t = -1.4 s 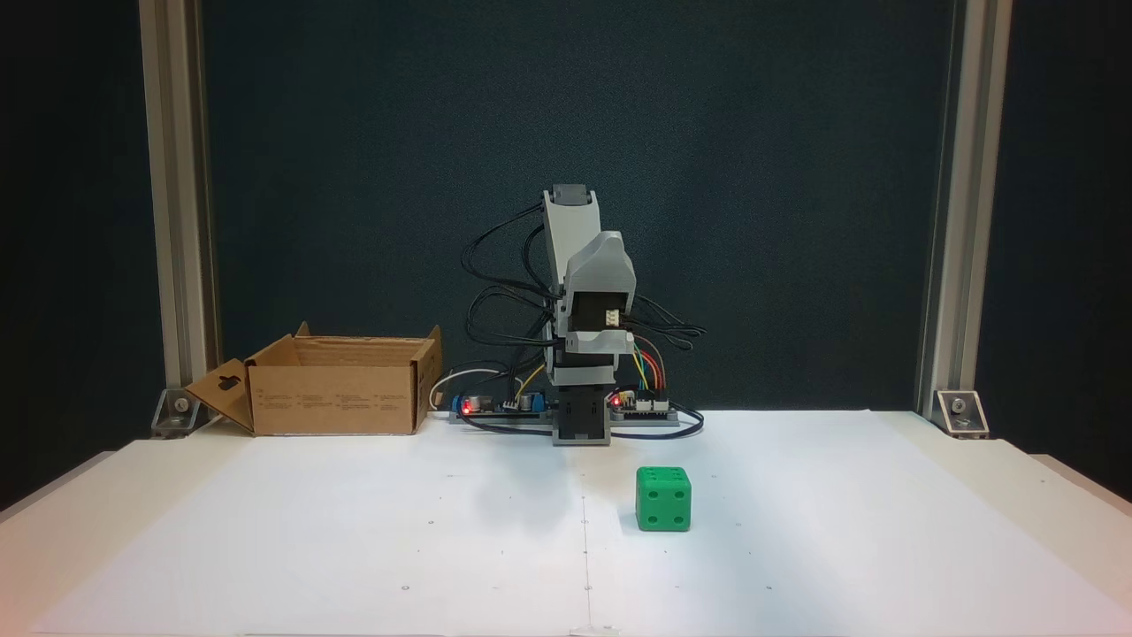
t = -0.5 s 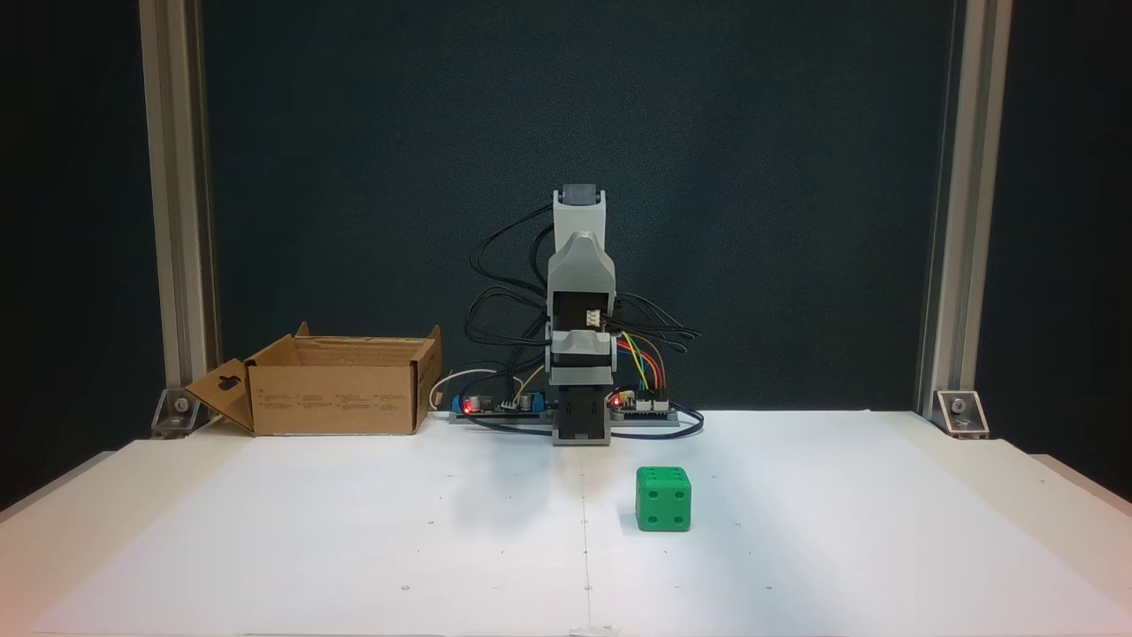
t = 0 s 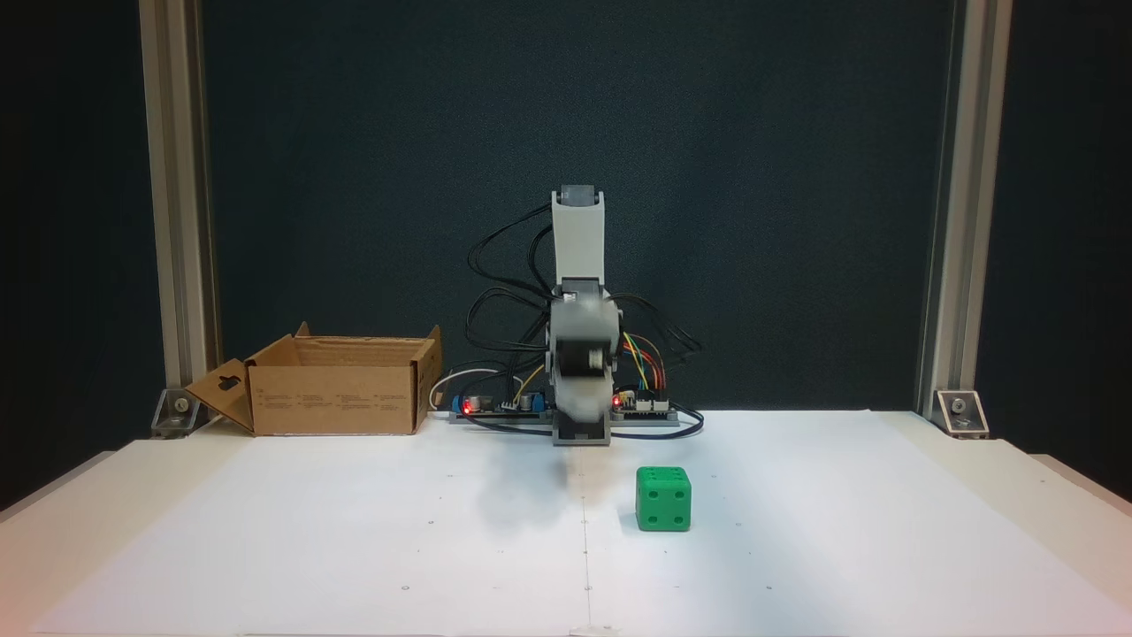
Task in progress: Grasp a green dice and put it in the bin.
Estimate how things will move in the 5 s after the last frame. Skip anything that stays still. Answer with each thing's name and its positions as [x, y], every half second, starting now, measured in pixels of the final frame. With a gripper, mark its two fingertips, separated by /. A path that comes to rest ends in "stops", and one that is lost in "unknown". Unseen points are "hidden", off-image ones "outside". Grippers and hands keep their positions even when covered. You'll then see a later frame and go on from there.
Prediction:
robot gripper: [587, 301]/[585, 414] [600, 321]/[598, 390] [613, 342]/[611, 365] [627, 357]/[625, 353] [648, 371]/[643, 366] [666, 397]/[659, 390] [665, 425]/[658, 416] [649, 434]/[643, 423] [645, 444]/[637, 432] [654, 475]/[644, 461] [656, 503]/[646, 484]

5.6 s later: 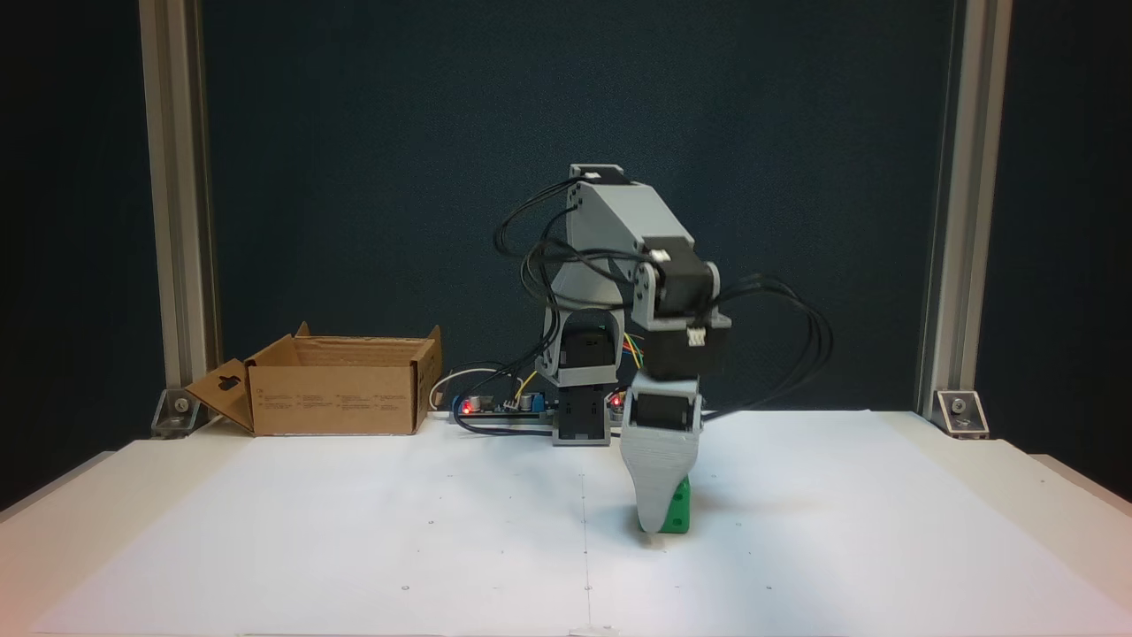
green dice: [663, 501] [663, 501] [663, 499] [649, 416] [615, 354] [462, 332] [389, 318] [345, 308] hidden hidden hidden
robot gripper: [651, 533]/[644, 504] [658, 534]/[651, 506] [658, 531]/[651, 506] [642, 444]/[639, 430] [607, 380]/[607, 373] [426, 348]/[475, 355] [353, 329]/[411, 341] [318, 315]/[370, 327] [304, 331]/[365, 342] [287, 292]/[351, 319] [271, 234]/[345, 287]

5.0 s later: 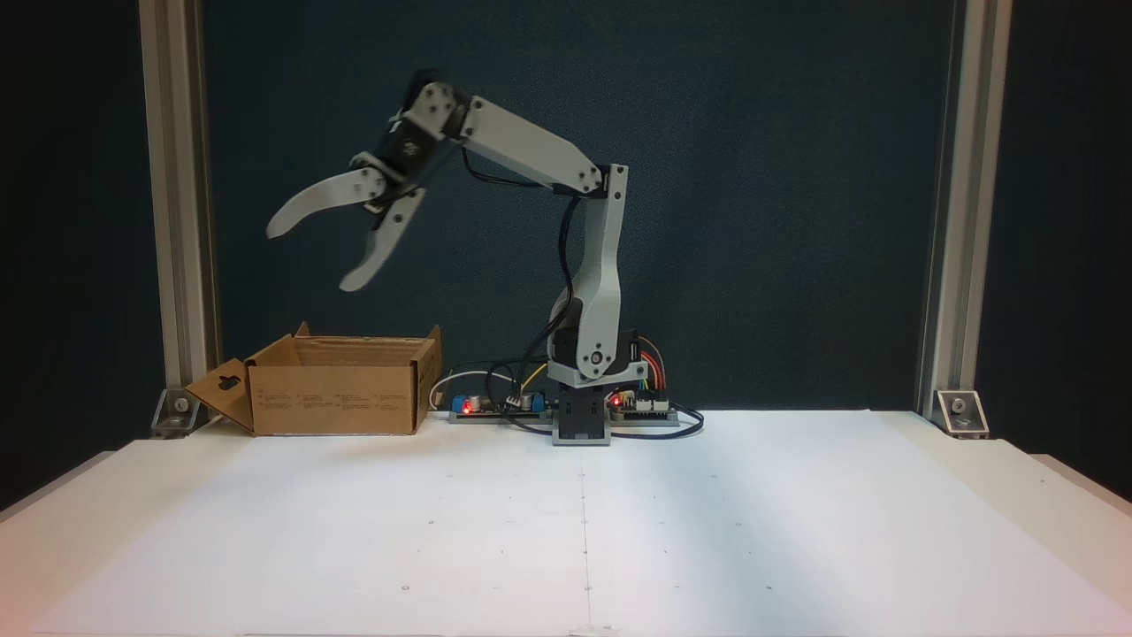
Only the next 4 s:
robot gripper: [271, 234]/[345, 287] [522, 191]/[545, 271] [601, 283]/[605, 350] [601, 339]/[603, 412] [584, 328]/[593, 419] [577, 356]/[585, 447] [578, 320]/[585, 411] [580, 263]/[586, 356] [582, 207]/[587, 301]

